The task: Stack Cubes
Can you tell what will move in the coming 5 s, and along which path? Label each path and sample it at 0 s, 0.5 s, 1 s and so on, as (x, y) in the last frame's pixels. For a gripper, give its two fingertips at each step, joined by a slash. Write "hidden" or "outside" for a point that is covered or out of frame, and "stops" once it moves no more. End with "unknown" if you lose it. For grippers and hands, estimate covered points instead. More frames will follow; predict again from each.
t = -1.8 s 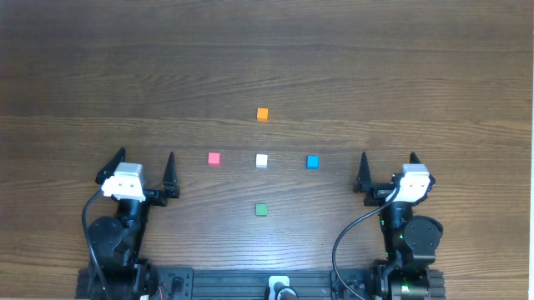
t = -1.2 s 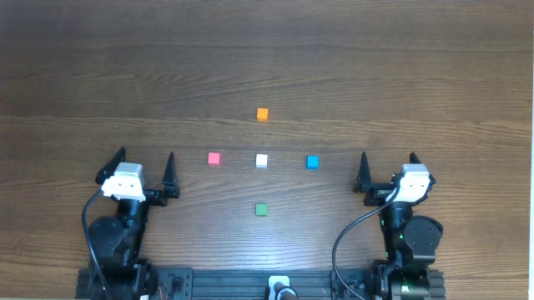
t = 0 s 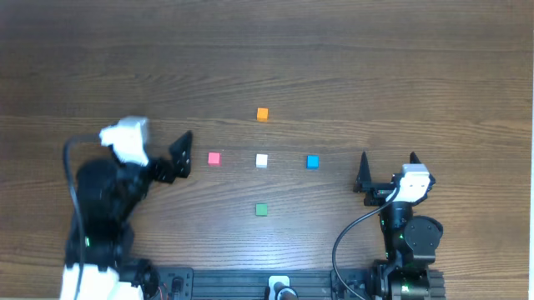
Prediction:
robot's left gripper: (151, 127)/(191, 132) (190, 142)/(227, 141) (195, 154)/(231, 152) (202, 147)/(239, 147) (200, 156)/(237, 156) (207, 158)/(231, 158) (208, 158)/(228, 158) (212, 158)/(224, 158) (215, 157)/(222, 156) (254, 140)/(261, 140) (261, 148)/(268, 148)

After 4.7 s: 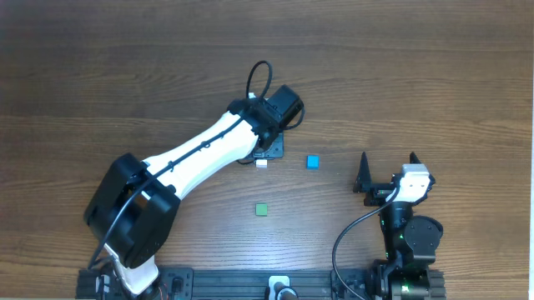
robot's left gripper: (259, 146)/(266, 146) (260, 149)/(267, 149) (262, 152)/(270, 152) (262, 155)/(269, 155) (262, 157)/(269, 156) (260, 157)/(271, 156) (250, 154)/(283, 152) (246, 105)/(280, 100) (250, 115)/(276, 113) (260, 113)/(270, 112) (258, 118)/(265, 118)

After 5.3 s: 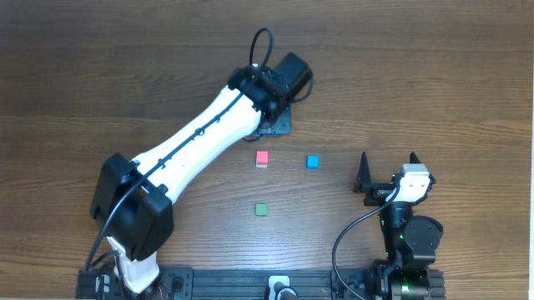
robot's left gripper: (263, 124)/(271, 123) (264, 143)/(272, 142) (261, 153)/(269, 152) (261, 154)/(269, 153) (262, 152)/(270, 151) (263, 153)/(271, 152) (262, 152)/(270, 151) (261, 153)/(269, 152) (261, 153)/(269, 152) (260, 153)/(269, 152) (255, 154)/(274, 151)

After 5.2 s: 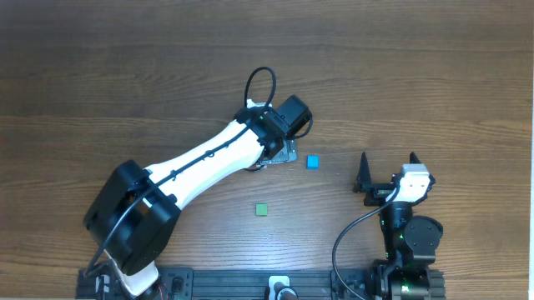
robot's left gripper: (245, 153)/(284, 147) (194, 94)/(233, 75) (87, 76)/(131, 52) (103, 133)/(151, 132) (130, 144)/(175, 150) (135, 148)/(178, 155) stops
robot's right gripper: (365, 154)/(409, 154) (365, 154)/(409, 154) (365, 154)/(409, 154) (365, 154)/(409, 154) (365, 154)/(409, 154) (365, 154)/(409, 154) (365, 154)/(409, 154) (370, 147)/(414, 147) (347, 168)/(376, 145) (331, 172)/(355, 161) (293, 184)/(323, 180)

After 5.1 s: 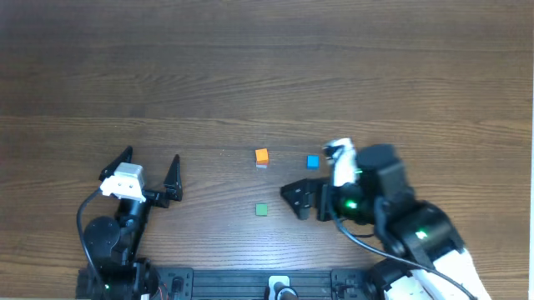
robot's right gripper: (284, 189)/(316, 185) (259, 208)/(298, 201) (245, 207)/(285, 200) (249, 213)/(289, 213) (248, 212)/(285, 212) (251, 212)/(281, 212) (253, 213)/(273, 213) (252, 213)/(268, 213) (256, 213)/(263, 213) (263, 213)/(268, 213) (261, 172)/(268, 172)

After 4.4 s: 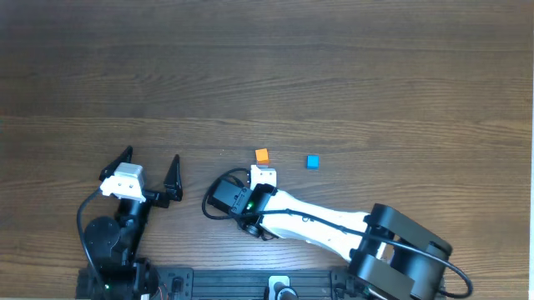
robot's right gripper: (259, 213)/(264, 213) (263, 185)/(269, 185) (265, 154)/(271, 154) (258, 154)/(264, 154) (259, 154)/(265, 154) (259, 155)/(264, 154) (259, 156)/(264, 155) (246, 158)/(276, 155) (238, 150)/(280, 146) (295, 142)/(339, 143) (299, 168)/(337, 167)

